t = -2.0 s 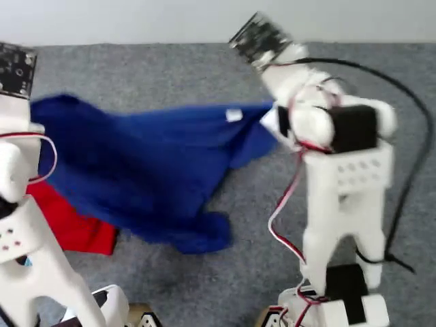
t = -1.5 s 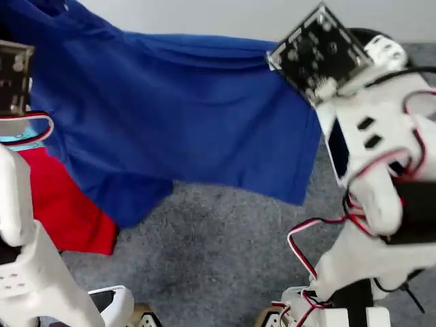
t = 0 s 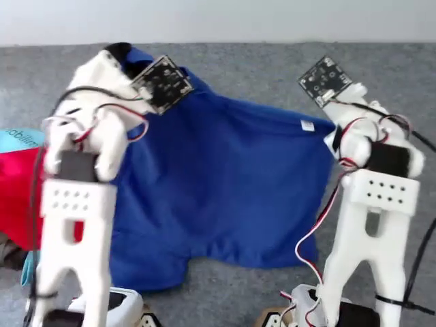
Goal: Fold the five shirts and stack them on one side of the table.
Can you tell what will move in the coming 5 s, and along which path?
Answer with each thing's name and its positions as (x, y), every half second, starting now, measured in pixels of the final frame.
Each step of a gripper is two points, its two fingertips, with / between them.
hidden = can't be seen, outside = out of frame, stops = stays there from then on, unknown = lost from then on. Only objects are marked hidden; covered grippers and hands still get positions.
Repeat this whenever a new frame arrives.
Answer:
blue printed T-shirt: (204, 178) (215, 152) (219, 161) (222, 181) (225, 191) stops
left gripper: (135, 59)/(129, 49) (146, 34)/(141, 25) (149, 70)/(144, 62) (144, 143)/(139, 138) (149, 217)/(144, 214) (147, 244)/(144, 217) (146, 189)/(131, 172) (99, 161)/(86, 151) outside outside outside
right gripper: (338, 132)/(343, 127) (333, 91)/(338, 87) (329, 108)/(333, 104) (328, 162)/(333, 158) (328, 196)/(332, 192) (331, 210)/(344, 196) (344, 187)/(357, 175) (292, 173)/(305, 163) (218, 205)/(227, 193) (166, 254)/(169, 237) (162, 262)/(164, 250)

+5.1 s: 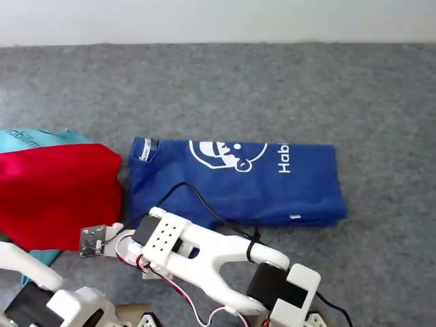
blue printed T-shirt: (226, 191) (228, 188) (230, 186) (232, 184) (234, 183) stops
left gripper: outside outside outside outside outside outside (42, 202)/(34, 202) (74, 214)/(68, 214) (97, 217)/(91, 217) (112, 223)/(107, 223) (111, 223)/(106, 223)
right gripper: (162, 263)/(163, 252) (163, 245)/(165, 237) (164, 228)/(166, 221) (167, 206)/(170, 200) (171, 180)/(174, 176) (173, 163)/(177, 159) (181, 171)/(186, 163) (214, 169)/(223, 160) (261, 164)/(276, 156) (308, 160)/(329, 156) (314, 176)/(339, 172)

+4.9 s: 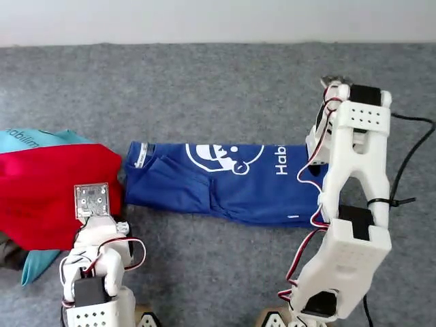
blue printed T-shirt: (236, 181) (236, 181) (236, 181) (236, 181) (236, 181) (244, 182) (278, 184) (259, 182) (239, 179) (225, 178) (219, 179)
right gripper: (313, 173)/(338, 169) (317, 187)/(341, 184) (315, 193)/(338, 191) (320, 192)/(337, 191) (328, 191)/(335, 190) (340, 192)/(344, 192) (373, 191)/(378, 191) (330, 167)/(336, 164) (261, 147)/(267, 144) (213, 149)/(219, 145) (197, 153)/(207, 145)

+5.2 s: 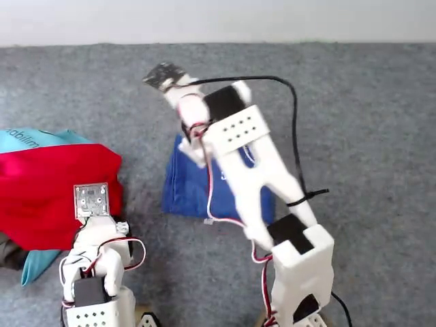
blue printed T-shirt: (219, 180) (219, 180) (219, 180) (219, 180) (219, 180) (219, 179) (234, 179) (258, 178) (278, 175) (277, 166) (276, 158)
right gripper: (193, 151)/(207, 140) (190, 179)/(198, 163) (193, 196)/(199, 177) (225, 166)/(243, 154) (241, 195)/(263, 184) (247, 191)/(260, 185) (268, 184)/(276, 180) (298, 174)/(304, 170) (320, 165)/(325, 160) (309, 156)/(318, 148) (297, 146)/(311, 138)

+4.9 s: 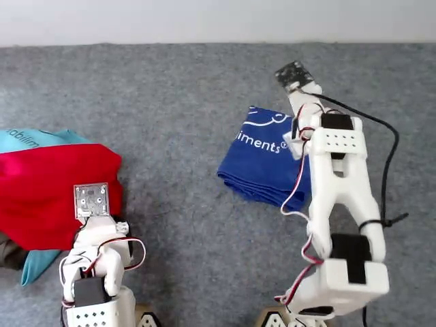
blue printed T-shirt: (276, 158) (276, 158) (276, 157) (288, 158) (339, 173) (362, 183) (379, 191) (392, 198) stops
left gripper: (111, 223)/(106, 223) (111, 223)/(106, 223) (111, 223)/(106, 223) (111, 223)/(106, 223) (111, 223)/(106, 223) (111, 223)/(106, 223) (111, 223)/(106, 223) (113, 221)/(108, 221) (116, 213)/(111, 213) (102, 196)/(95, 192) (92, 218)/(80, 208)
right gripper: (300, 149)/(312, 138) (287, 142)/(308, 142) (288, 149)/(307, 154) (305, 155)/(314, 157) (359, 165)/(365, 167) (388, 173)/(393, 176) (410, 180)/(416, 184) (423, 190)/(432, 196) (399, 211)/(416, 218) (386, 222)/(405, 229) (381, 225)/(400, 232)

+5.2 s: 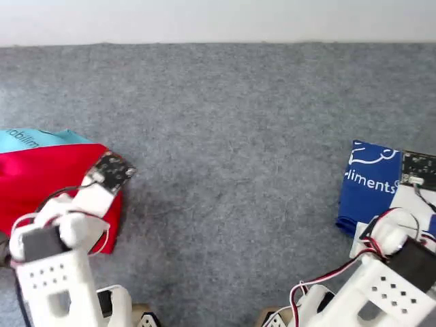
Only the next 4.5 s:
red T-shirt: (54, 198) (54, 198) (54, 198) (56, 192) (58, 187) (110, 182) (176, 176) (223, 177) (204, 198) (203, 202)
left gripper: (89, 226)/(74, 214) (114, 258)/(92, 238) (114, 256)/(94, 240) (103, 236)/(89, 226) (91, 217)/(84, 211) (122, 167)/(116, 159) (163, 110)/(157, 98) (179, 80)/(173, 67) (112, 151)/(106, 146) (104, 193)/(99, 189)
right gripper: (379, 226)/(398, 233) (379, 226)/(398, 233) (379, 226)/(398, 233) (379, 226)/(398, 233) (379, 226)/(398, 233) (377, 226)/(396, 233) (375, 226)/(394, 233) (363, 225)/(382, 231) (314, 216)/(333, 212) (274, 199)/(290, 184)

